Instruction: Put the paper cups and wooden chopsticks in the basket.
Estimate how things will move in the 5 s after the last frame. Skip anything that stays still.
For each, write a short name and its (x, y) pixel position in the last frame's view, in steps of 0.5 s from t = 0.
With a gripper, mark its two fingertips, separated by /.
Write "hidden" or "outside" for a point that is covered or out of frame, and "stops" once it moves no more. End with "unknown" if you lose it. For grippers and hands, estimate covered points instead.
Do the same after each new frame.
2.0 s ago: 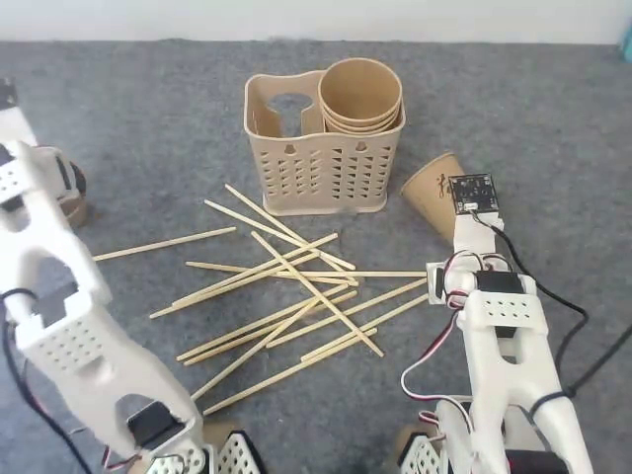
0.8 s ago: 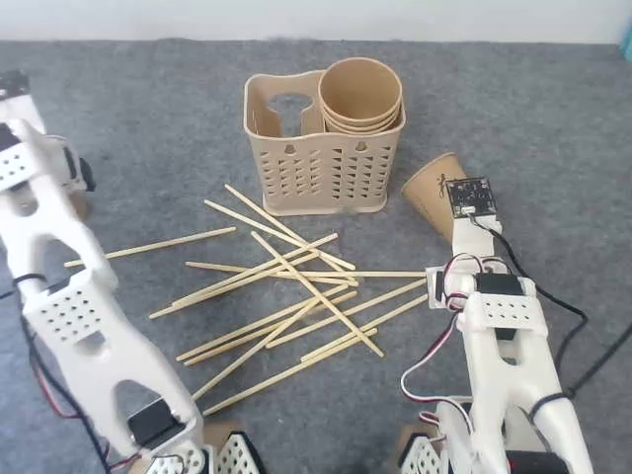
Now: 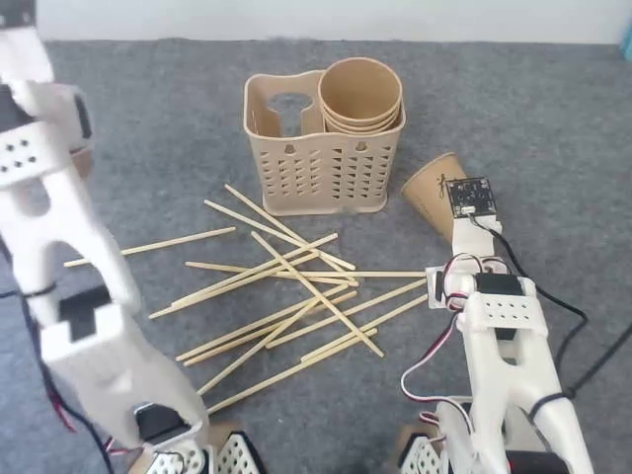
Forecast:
brown paper cup: (56, 144) (166, 71) (247, 58) (304, 50) (346, 63) (359, 93) stops
brown paper cup with black lettering: (446, 199) (446, 199) (446, 199) (446, 199) (446, 199) (446, 199) (446, 199) (446, 199) (446, 199) (447, 201) (458, 213)
left gripper: (65, 144)/(79, 138) (186, 81)/(199, 79) (266, 68)/(278, 67) (329, 60)/(341, 59) (367, 58)/(397, 60) (293, 49)/(348, 51) (172, 93)/(216, 86) (148, 247)/(175, 237) (167, 273)/(188, 265) (163, 269)/(183, 260) (163, 269)/(183, 260)
right gripper: (455, 290)/(471, 290) (455, 290)/(471, 290) (474, 292)/(490, 293) (495, 294)/(511, 297) (508, 295)/(523, 299) (512, 295)/(528, 299) (518, 279)/(534, 284) (513, 240)/(531, 246) (473, 181)/(495, 187) (441, 161)/(466, 166) (452, 179)/(475, 183)

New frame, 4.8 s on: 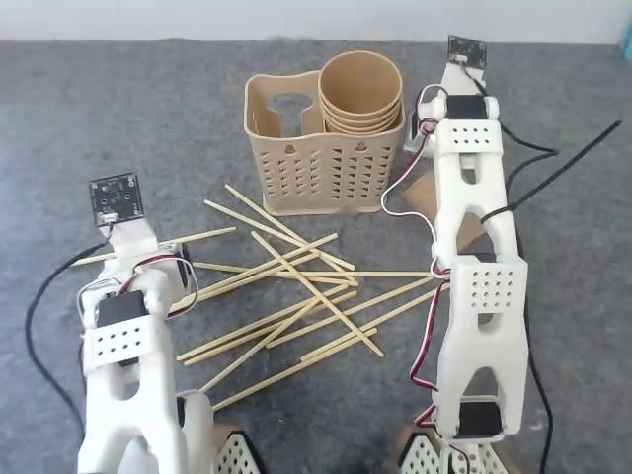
brown paper cup with black lettering: (447, 205) (475, 225) (476, 252) (475, 272) (472, 278) (472, 277) (472, 276) (462, 238) (432, 144) (386, 80) (367, 75)
right gripper: (431, 174)/(456, 179) (483, 186)/(504, 191) (488, 226)/(507, 233) (494, 257)/(517, 263) (501, 272)/(531, 274) (496, 282)/(521, 286) (495, 280)/(511, 283) (491, 240)/(503, 241) (470, 150)/(482, 149) (424, 88)/(435, 86) (403, 82)/(415, 80)

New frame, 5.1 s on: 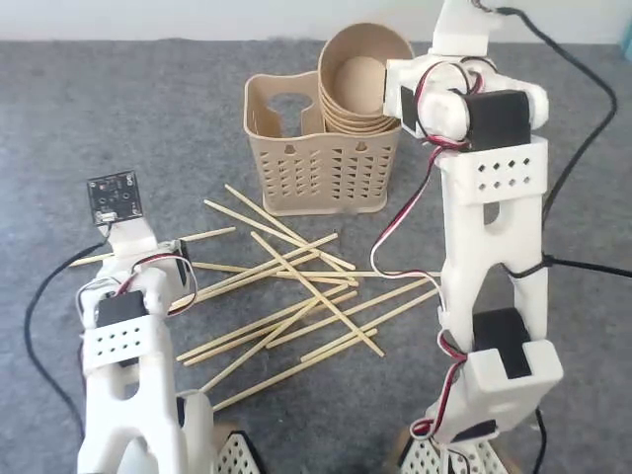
brown paper cup with black lettering: (365, 76) (360, 88) stops
wooden chopstick: (150, 247) (150, 247) (150, 247) (150, 247) (150, 247) (150, 247) (143, 265) (132, 287) (127, 283) stops
wooden chopstick: (255, 270) (255, 270) (255, 270) (255, 270) (255, 270) (255, 270) (235, 294) (200, 321) (183, 316) stops
wooden chopstick: (234, 285) (234, 285) (234, 285) (234, 285) (234, 285) (234, 285) (239, 315) (239, 348) (229, 341) stops
wooden chopstick: (272, 274) (272, 274) (272, 274) (272, 274) (272, 274) (272, 274) (270, 283) (269, 294) stops
left gripper: (162, 267)/(182, 258) (162, 267)/(182, 258) (163, 268)/(183, 259) (139, 279)/(159, 267) (109, 270)/(133, 253) (89, 269)/(113, 249) (88, 266)/(105, 251) (73, 244)/(85, 234) (50, 220)/(66, 207) (57, 239)/(74, 225) (65, 246)/(80, 234)
right gripper: (401, 83)/(413, 81) (432, 55)/(489, 58) (460, 212)/(505, 210) (465, 290)/(494, 288) (451, 318)/(474, 313) stops

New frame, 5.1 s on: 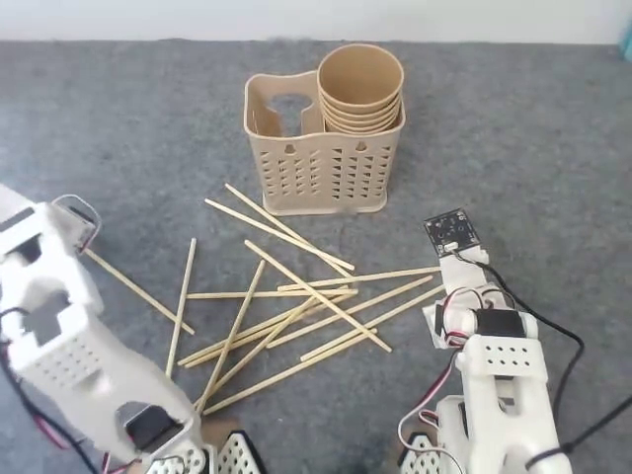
wooden chopstick: (127, 283) (121, 267) (115, 251) hidden hidden hidden hidden hidden hidden hidden hidden
left gripper: (67, 247)/(81, 235) (53, 227)/(63, 217) (38, 207)/(45, 200) outside outside outside outside outside outside outside outside
right gripper: (449, 320)/(472, 315) (449, 320)/(472, 315) (449, 320)/(472, 315) (389, 316)/(410, 304) (316, 302)/(335, 284) (284, 286)/(300, 270) (279, 278)/(287, 271) (236, 228)/(243, 220) (231, 142)/(241, 136) (268, 53)/(280, 51) (311, 13)/(328, 11)

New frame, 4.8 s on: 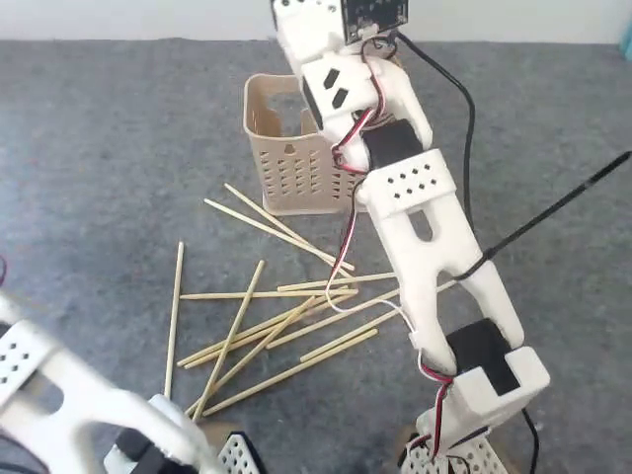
wooden chopstick: hidden hidden hidden hidden (155, 42) (235, 70) (250, 79) (281, 97) (314, 103) stops
left gripper: outside outside outside outside outside (229, 8)/(251, 0) (228, 8)/(255, 0) (202, 4)/(237, 0) (30, 115)/(67, 105) (59, 212)/(92, 196) (76, 277)/(103, 260)
right gripper: (290, 0)/(304, 0) (341, 32)/(363, 28) (391, 63)/(423, 56) (443, 136)/(480, 133) (477, 231)/(512, 236) (479, 261)/(508, 266) (471, 282)/(497, 285) (457, 286)/(483, 287) (387, 312)/(408, 299) (358, 305)/(378, 291) (319, 304)/(340, 301)

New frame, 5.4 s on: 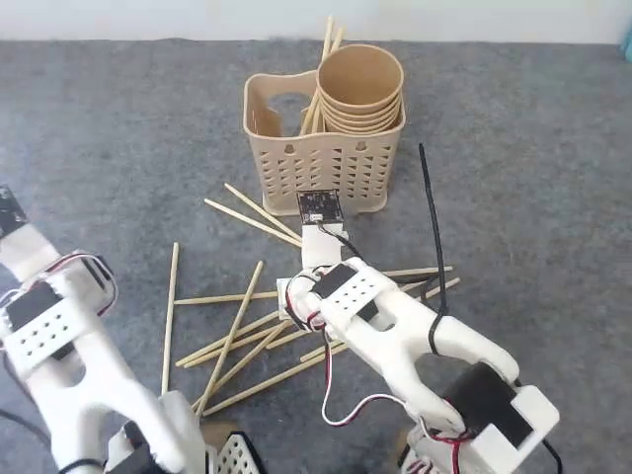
wooden chopstick: (170, 320) (170, 320) (170, 320) (170, 320) (170, 320) (170, 320) (170, 320) (170, 320) (168, 320) (165, 319) (157, 314)
wooden chopstick: (229, 341) (226, 339) (199, 325) (182, 317) (182, 317) (182, 317) (182, 317) (182, 317) (181, 317) (178, 317) (172, 316)
wooden chopstick: (248, 358) (249, 351) (284, 286) (307, 129) (305, 67) (318, 115) (311, 137) stops
left gripper: (79, 280)/(105, 263) (96, 285)/(121, 268) (104, 285)/(129, 269) (107, 285)/(132, 269) (116, 282)/(140, 268) (118, 281)/(144, 268) (166, 283)/(195, 276) (154, 276)/(181, 269) (158, 272)/(178, 267) (160, 267)/(173, 264) (153, 261)/(163, 259)
right gripper: (300, 313)/(312, 308) (299, 300)/(308, 297) (314, 218)/(322, 216) (327, 68)/(338, 66) (308, 0)/(319, 0) (318, 34)/(349, 20) (434, 122)/(467, 118) (473, 221)/(503, 226) (459, 245)/(486, 250) (446, 266)/(471, 271) (439, 276)/(464, 280)

